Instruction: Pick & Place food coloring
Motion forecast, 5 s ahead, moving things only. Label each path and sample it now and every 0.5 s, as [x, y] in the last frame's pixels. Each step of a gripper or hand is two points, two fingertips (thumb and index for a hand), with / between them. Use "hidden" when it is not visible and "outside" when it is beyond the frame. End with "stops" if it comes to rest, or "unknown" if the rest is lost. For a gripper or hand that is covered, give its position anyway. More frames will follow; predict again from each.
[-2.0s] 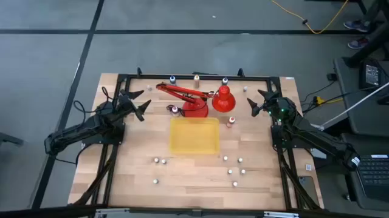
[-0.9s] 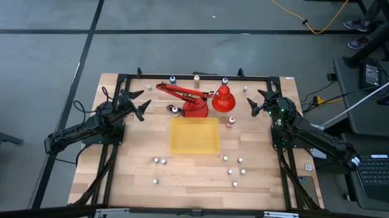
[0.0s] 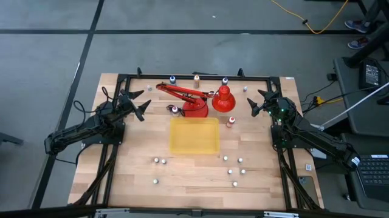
robot's right gripper: [248, 98]/[258, 91] [248, 98]/[258, 91] [248, 98]/[258, 91] [248, 98]/[258, 91] [248, 98]/[258, 91] [248, 97]/[258, 92] [249, 95]/[257, 94] [249, 95]/[257, 93] [261, 80]/[272, 77] [275, 61]/[290, 60] [278, 41]/[297, 41]

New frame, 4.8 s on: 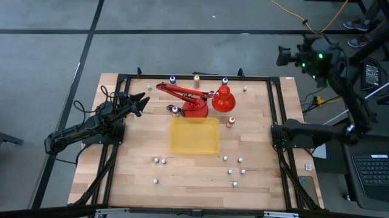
human hand: outside outside outside outside [248, 213]/[257, 209] [246, 213]/[290, 212] [251, 213]/[298, 213] [258, 214]/[298, 213] [266, 215]/[297, 213] [260, 216]/[299, 214] outside
robot's right gripper: [280, 46]/[298, 45] [275, 39]/[295, 40] [262, 55]/[280, 55] [250, 68]/[265, 70] [245, 77]/[259, 78] [242, 82]/[256, 83] [239, 89]/[253, 90] [240, 88]/[251, 89] [242, 88]/[248, 89] [245, 89]/[247, 89] [247, 79]/[249, 79]

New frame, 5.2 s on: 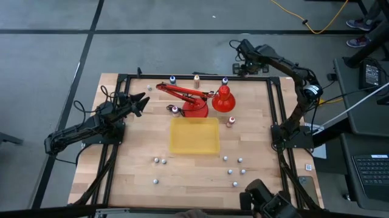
robot's right gripper: [246, 74]/[249, 74] [244, 63]/[246, 63] [241, 65]/[244, 64] [224, 74]/[226, 73] [202, 104]/[204, 102] [197, 127]/[198, 125] [203, 138]/[204, 136] [211, 145]/[211, 143] [211, 147]/[212, 145] [212, 148]/[213, 144] [213, 149]/[214, 141]

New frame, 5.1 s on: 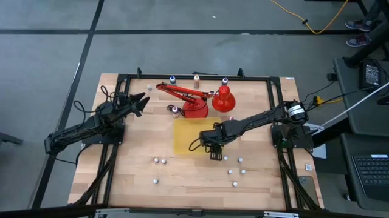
robot's right gripper: [212, 149]/[213, 141] [203, 138]/[205, 130] [201, 125]/[208, 121] [221, 139]/[229, 137] [235, 152]/[242, 150] [236, 159]/[243, 156] [236, 161]/[242, 158] [239, 162]/[241, 161] [242, 160]/[243, 158] [238, 151]/[239, 149] [218, 145]/[219, 142]

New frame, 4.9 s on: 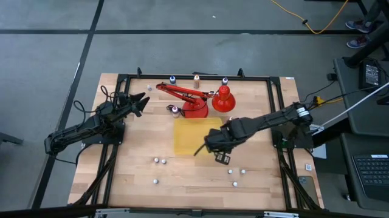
robot's right gripper: [223, 146]/[224, 144] [211, 144]/[212, 141] [209, 146]/[209, 143] [211, 147]/[211, 144] [212, 148]/[212, 145] [213, 149]/[213, 144] [213, 144]/[216, 137] [221, 151]/[229, 146] [234, 165]/[242, 161] [240, 172]/[248, 168] [240, 172]/[248, 168]

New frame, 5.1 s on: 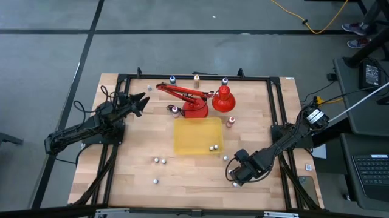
robot's right gripper: [240, 172]/[247, 168] [243, 171]/[245, 169] [242, 160]/[243, 157] [221, 150]/[222, 147] [207, 147]/[208, 144] [205, 149]/[206, 146] [207, 150]/[208, 147] [207, 152]/[208, 147] [206, 148]/[207, 142] [207, 144]/[210, 139] [215, 161]/[223, 155]

